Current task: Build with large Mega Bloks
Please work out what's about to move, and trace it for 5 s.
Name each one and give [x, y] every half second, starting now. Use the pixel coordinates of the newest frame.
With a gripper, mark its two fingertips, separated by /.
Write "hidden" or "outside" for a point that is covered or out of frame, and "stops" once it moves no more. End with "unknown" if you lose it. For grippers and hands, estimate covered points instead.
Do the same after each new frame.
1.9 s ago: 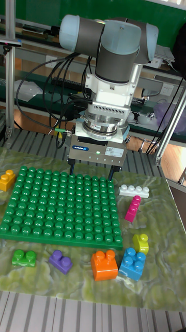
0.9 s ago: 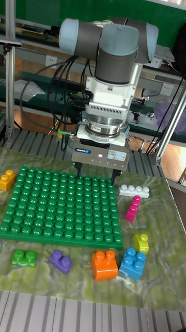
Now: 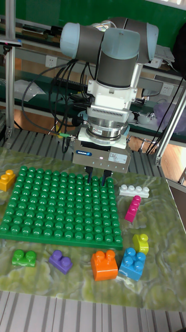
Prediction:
robot gripper: [89, 183]/[103, 186] [89, 183]/[96, 185] [87, 184]/[92, 185] [87, 183]/[92, 184] [89, 183]/[94, 184] [94, 186]/[99, 187] [99, 188]/[103, 189] [103, 190]/[107, 191] [104, 189]/[108, 190] [104, 189]/[108, 190] [103, 188]/[108, 189]

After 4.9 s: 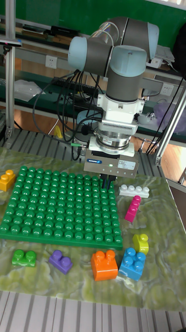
robot gripper: [103, 188]/[108, 189] [103, 187]/[107, 188] [106, 185]/[111, 185] [113, 181]/[118, 182] [119, 178]/[123, 179] [119, 175]/[123, 176] [119, 172]/[123, 173] [119, 171]/[124, 171] [119, 170]/[126, 169] [123, 172]/[130, 169] [128, 174]/[134, 169]

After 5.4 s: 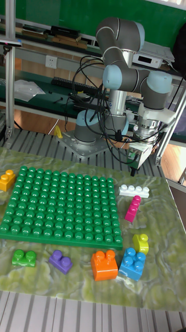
robot gripper: [132, 176]/[137, 169] [128, 176]/[132, 169] [127, 176]/[130, 169] [126, 175]/[128, 168] [132, 185]/[132, 177] [136, 192]/[134, 183] [135, 191]/[134, 183] [135, 191]/[133, 183] [134, 194]/[132, 185] [133, 196]/[132, 188] [133, 196]/[132, 190]

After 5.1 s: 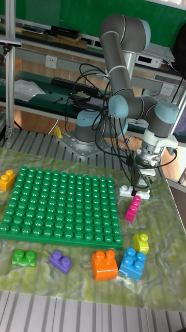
white four-stud block: [135, 193] [135, 192] [134, 188] [133, 181] [131, 175] [117, 176] [112, 180] [109, 185] [108, 189] [108, 193] [107, 194]
robot gripper: [133, 196]/[133, 190] [134, 195]/[133, 190] [132, 191]/[133, 186] [130, 184]/[132, 179] [128, 176]/[132, 172] [111, 174]/[120, 172] [107, 178]/[116, 177] [103, 183]/[113, 182] [103, 187]/[112, 187] [102, 190]/[112, 191] [101, 192]/[111, 193]

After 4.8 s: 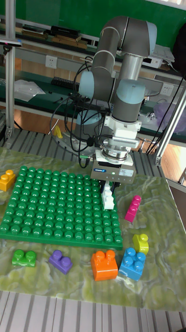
white four-stud block: [108, 195] [106, 194] [104, 193] [106, 191] [107, 189] [106, 191] [105, 194] [107, 196] [106, 200] [106, 203] [106, 204]
robot gripper: [101, 193]/[112, 194] [99, 191]/[110, 192] [98, 190]/[108, 190] [100, 189]/[109, 187] [101, 188]/[109, 185] [100, 189]/[109, 187] [99, 191]/[109, 191] [101, 193]/[111, 194] [101, 196]/[111, 198] [100, 199]/[111, 201] [100, 201]/[111, 202]

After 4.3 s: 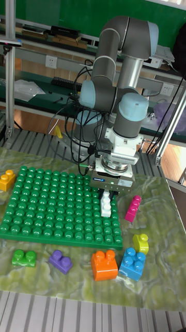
white four-stud block: [106, 203] [106, 204] [106, 205] [106, 206] [106, 206] [108, 205] stops
robot gripper: [100, 199]/[111, 201] [100, 200]/[111, 202] [101, 201]/[111, 203] [101, 203]/[111, 204] [100, 203]/[112, 205] [100, 201]/[114, 203] [100, 200]/[117, 201] [101, 199]/[119, 200] [103, 198]/[118, 200] [105, 198]/[117, 200] [106, 199]/[115, 201]

